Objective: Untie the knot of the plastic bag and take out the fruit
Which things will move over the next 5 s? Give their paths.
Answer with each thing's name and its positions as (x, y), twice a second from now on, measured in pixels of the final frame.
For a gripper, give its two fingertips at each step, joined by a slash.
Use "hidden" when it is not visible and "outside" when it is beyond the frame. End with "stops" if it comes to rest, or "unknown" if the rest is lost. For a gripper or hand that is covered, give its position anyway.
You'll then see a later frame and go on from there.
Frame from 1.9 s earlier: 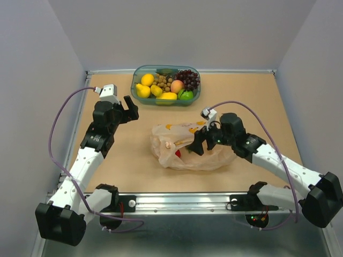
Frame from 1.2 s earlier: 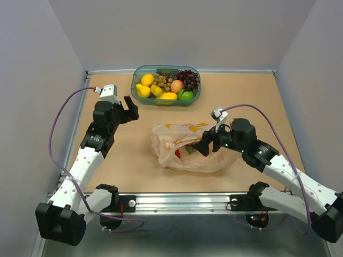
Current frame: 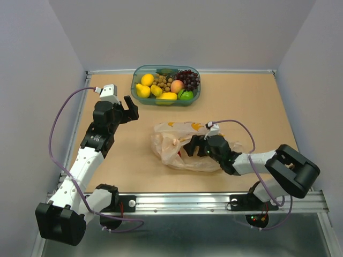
pink peach: hidden hidden hidden hidden (187, 141) (187, 135) (170, 98) (171, 90) (169, 87) stops
robot's left gripper: (119, 110)/(137, 107) (119, 110)/(137, 107) (131, 112)/(148, 112) (130, 112)/(147, 112) (129, 112)/(146, 112) (128, 112)/(145, 112) (126, 112)/(144, 111) (122, 111)/(139, 110) (130, 112)/(148, 113) (167, 137)/(186, 142) (166, 153)/(184, 154)
robot's right gripper: (184, 145)/(198, 143) (182, 136)/(195, 136) (178, 132)/(189, 132) (181, 138)/(192, 135) (184, 152)/(194, 147) (181, 141)/(192, 133) (165, 100)/(178, 93) (167, 89)/(181, 85) (172, 85)/(189, 81) (197, 108)/(214, 104) (204, 129)/(219, 124)

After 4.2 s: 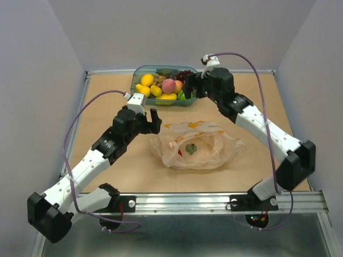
translucent plastic bag with banana prints: (195, 145) (195, 145) (195, 145) (195, 145) (192, 147) (189, 147) (186, 146) (178, 142) (180, 141) stops
red apple: (177, 153) hidden hidden (176, 153) (174, 154) (172, 155) (169, 154) (176, 152) (178, 120) (183, 95) (177, 92)
robot's left gripper: (143, 117)/(160, 120) (175, 145)/(195, 148) (159, 149)/(179, 148) (161, 153)/(175, 152) (165, 153)/(165, 153) (162, 158)/(162, 158) (159, 160)/(159, 160) (153, 153)/(153, 153) (151, 149)/(151, 149) (148, 146)/(148, 146) (150, 139)/(150, 139)
robot's right gripper: (184, 87)/(202, 83) (200, 121)/(217, 116) (204, 130)/(220, 125) (195, 144)/(206, 138) (180, 159)/(187, 153) (170, 152)/(180, 148) (165, 160)/(173, 155) (171, 158)/(179, 152) (174, 132)/(185, 124) (179, 89)/(192, 87) (176, 89)/(191, 86)

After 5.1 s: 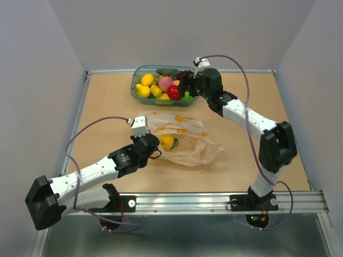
translucent plastic bag with banana prints: (182, 140) (188, 139) (188, 140) (190, 140) (191, 142) (188, 140) (185, 139) (187, 144) (185, 150) (183, 149) (180, 148)
round yellow fruit: (166, 141) (183, 144) (191, 146) (192, 146) (194, 146) (193, 141) (185, 139) (174, 89) (175, 62) (175, 66) (175, 71)
robot's left gripper: (151, 139)/(151, 139) (160, 139)/(160, 139) (162, 149)/(162, 149) (165, 149)/(165, 149) (165, 150)/(165, 150) (164, 150)/(164, 150) (159, 147)/(159, 147) (156, 151)/(156, 151) (156, 152)/(156, 152) (155, 151)/(155, 151) (141, 151)/(155, 148)
robot's right gripper: (178, 88)/(193, 84) (182, 123)/(193, 114) (180, 153)/(191, 144) (184, 146)/(200, 140) (190, 150)/(204, 146) (186, 149)/(198, 142) (178, 151)/(185, 138) (167, 95)/(179, 88) (169, 70)/(181, 66) (167, 72)/(182, 67) (196, 63)/(216, 58)

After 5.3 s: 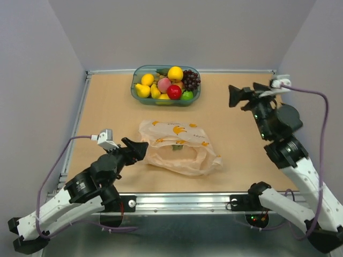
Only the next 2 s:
robot's left gripper: (134, 147)/(148, 143) (106, 135)/(122, 128) (85, 138)/(100, 128) (79, 135)/(95, 124) (79, 128)/(95, 117)
robot's right gripper: (231, 83)/(253, 81) (271, 116)/(293, 118) (263, 124)/(284, 125) stops

